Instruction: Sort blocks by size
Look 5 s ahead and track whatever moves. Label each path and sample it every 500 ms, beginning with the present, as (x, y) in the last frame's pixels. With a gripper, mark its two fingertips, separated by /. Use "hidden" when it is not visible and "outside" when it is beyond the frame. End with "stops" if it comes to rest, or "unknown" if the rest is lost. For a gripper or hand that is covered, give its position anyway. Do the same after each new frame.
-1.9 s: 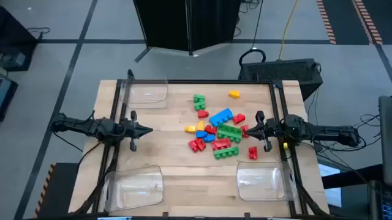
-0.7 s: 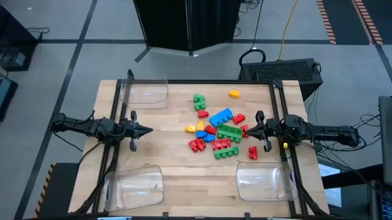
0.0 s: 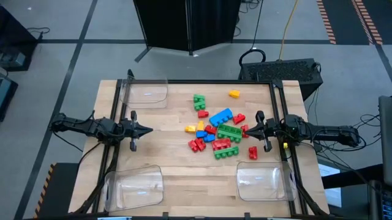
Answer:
robot's left gripper: (153, 130)/(153, 130) (153, 130)/(153, 130) (153, 130)/(153, 130) (151, 125)/(151, 125) (149, 113)/(150, 118) (155, 110)/(157, 116) (163, 109)/(166, 115) (167, 107)/(169, 113) (172, 113)/(174, 119) (179, 113)/(181, 118) (182, 112)/(184, 117)
robot's right gripper: (244, 133)/(244, 133) (244, 133)/(244, 133) (244, 126)/(244, 125) (243, 121)/(244, 120) (242, 117)/(243, 112) (238, 114)/(240, 108) (236, 111)/(238, 105) (236, 112)/(238, 106) (234, 110)/(236, 105) (236, 101)/(240, 95) (237, 95)/(240, 91)

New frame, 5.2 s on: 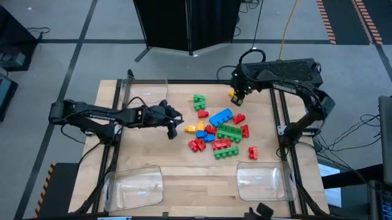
clear plastic container: (266, 181) (266, 181) (266, 180) (266, 180) (266, 180) (266, 180) (266, 178) (265, 174) stops
robot's right gripper: (236, 95)/(238, 90) (233, 96)/(238, 89) (233, 98)/(238, 90) (237, 100)/(242, 92) (240, 100)/(242, 91) (236, 109)/(239, 101) (239, 106)/(240, 98) (240, 101)/(241, 92) (235, 98)/(241, 91) (230, 93)/(238, 90) (227, 91)/(235, 89)

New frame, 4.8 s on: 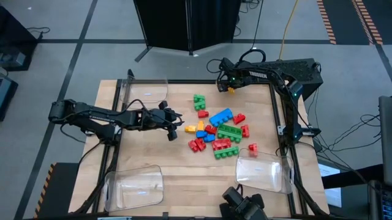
small yellow block: (231, 89) (232, 90) (228, 93) (219, 96) (202, 100) (185, 105) (176, 110) (175, 112) (174, 111) (169, 104) (157, 92)
robot's left gripper: (182, 116)/(184, 122) (182, 116)/(184, 122) (182, 116)/(184, 122) (181, 113)/(184, 119) (179, 113)/(182, 119) (167, 108)/(170, 113) (168, 110)/(172, 118) (170, 108)/(175, 120) (173, 110)/(175, 116) (170, 103)/(172, 107) (151, 90)/(155, 93)
robot's right gripper: (226, 90)/(235, 88) (229, 91)/(234, 89) (227, 93)/(231, 91) (213, 98)/(216, 95) (194, 99)/(197, 95) (180, 102)/(181, 98) (177, 115)/(177, 109) (176, 117)/(175, 112) (176, 117)/(175, 112) (179, 114)/(180, 105) (184, 112)/(186, 104)

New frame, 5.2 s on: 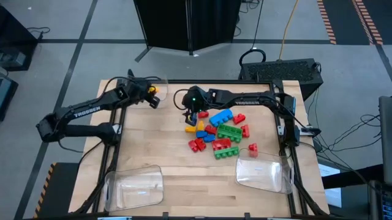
small red block: (203, 114) (203, 114) (203, 114) (200, 114) (197, 115) (195, 115) (194, 116) (194, 116) (194, 116) (188, 118) (184, 124)
robot's left gripper: (151, 90)/(155, 93) (148, 90)/(154, 93) (149, 89)/(155, 94) (158, 91)/(163, 96) (169, 98)/(172, 105) (173, 105)/(176, 112) (173, 104)/(176, 111) (173, 104)/(176, 111) (173, 105)/(176, 113) (177, 116)/(178, 125) (178, 124)/(177, 133)
robot's right gripper: (183, 113)/(185, 105) (188, 109)/(191, 101) (196, 113)/(198, 104) (203, 114)/(204, 106) (206, 116)/(207, 108) (199, 118)/(199, 110) (194, 117)/(193, 109) (194, 118)/(194, 111) (193, 118)/(194, 114) (187, 122)/(187, 117) (183, 128)/(182, 125)

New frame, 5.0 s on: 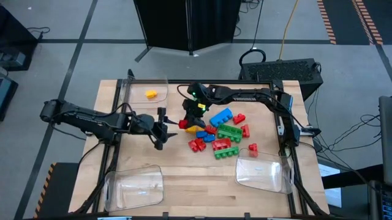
small red block: (184, 124) (181, 129) (181, 129) (180, 128) (174, 120) (166, 105) (158, 91) (154, 89) (152, 90) (154, 95) (156, 100)
robot's left gripper: (178, 124)/(177, 133) (180, 126)/(178, 135) (186, 127)/(184, 135) (184, 127)/(183, 132) (177, 117)/(178, 122) (168, 100)/(170, 106) (155, 88)/(159, 92) (149, 87)/(154, 89) (149, 88)/(155, 91) (148, 87)/(157, 92) (152, 86)/(160, 92)
robot's right gripper: (183, 128)/(182, 125) (182, 132)/(180, 129) (182, 134)/(180, 131) (181, 133)/(180, 130) (183, 123)/(182, 116) (187, 126)/(188, 119) (183, 132)/(184, 125) (182, 130)/(184, 122) (183, 131)/(185, 123) (187, 134)/(189, 124) (189, 134)/(191, 125)

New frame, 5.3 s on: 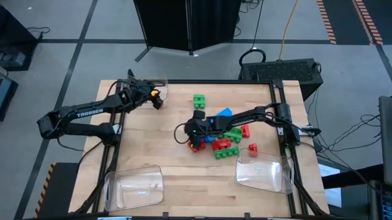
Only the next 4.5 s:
robot's left gripper: (152, 86)/(160, 92) (152, 85)/(160, 92) (153, 86)/(161, 92) (157, 91)/(164, 98) (168, 103)/(170, 113) (177, 118)/(176, 129) (179, 123)/(177, 134) (183, 124)/(180, 135) (185, 125)/(183, 136) (184, 125)/(183, 133)
robot's right gripper: (188, 134)/(189, 123) (190, 130)/(191, 121) (189, 130)/(191, 122) (189, 130)/(190, 126) (186, 129)/(186, 124) (186, 130)/(185, 125) (183, 131)/(182, 126) stops

